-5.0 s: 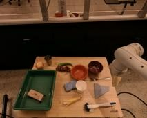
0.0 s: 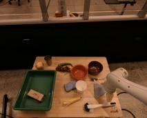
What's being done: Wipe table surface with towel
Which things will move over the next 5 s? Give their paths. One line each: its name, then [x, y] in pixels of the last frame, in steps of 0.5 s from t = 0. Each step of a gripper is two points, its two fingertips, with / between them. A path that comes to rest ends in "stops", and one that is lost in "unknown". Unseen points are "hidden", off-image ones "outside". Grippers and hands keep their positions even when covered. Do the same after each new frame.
blue-gray towel: [101, 90] [101, 90] [101, 90] [100, 90] [100, 91] [99, 91] [99, 92] [99, 92] [102, 88] [100, 89] [99, 94]
robot's right gripper: [108, 102]/[101, 86] [108, 102]/[101, 86] [107, 101]/[100, 86] [106, 100]/[98, 86] [105, 98]/[99, 87] [102, 93]/[101, 90] [102, 92]/[101, 91] [102, 92]/[102, 91] [106, 88]/[105, 87] [103, 88]/[102, 87] [102, 94]/[102, 93]

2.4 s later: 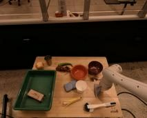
blue-gray towel: [99, 91] [99, 92] [99, 92] [102, 89] [100, 89] [99, 93] [102, 95] [100, 94] [97, 93] [97, 93] [102, 94]
robot's right gripper: [103, 94]/[100, 89] [102, 92]/[101, 91] [102, 92]/[102, 91] [106, 89]/[105, 88] [103, 87]/[103, 86] [102, 93]/[101, 92] [108, 93]/[107, 92] [108, 86]/[107, 85] [99, 87]/[99, 87] [99, 92]/[99, 92] [107, 92]/[107, 91]

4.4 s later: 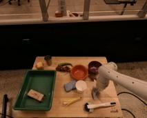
blue-gray towel: [95, 93] [103, 94] [101, 94] [99, 94] [98, 95] [103, 93] [102, 89] [99, 90] [101, 93] [105, 92] [103, 88]
robot's right gripper: [99, 92]/[98, 91] [106, 93]/[106, 92] [107, 87]/[107, 86] [102, 87]/[101, 87] [101, 94]/[101, 93] [108, 93]/[108, 92] [106, 86]/[106, 86] [101, 88]/[100, 87] [104, 94]/[103, 93] [110, 91]/[110, 90] [106, 86]/[106, 85]

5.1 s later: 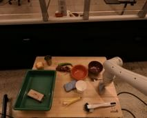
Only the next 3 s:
blue-gray towel: [102, 88] [101, 92] [101, 91] [102, 88] stops
robot's right gripper: [105, 86]/[105, 85] [103, 91]/[102, 90] [108, 91]/[107, 90] [106, 87]/[106, 86] [105, 86]/[105, 86] stops

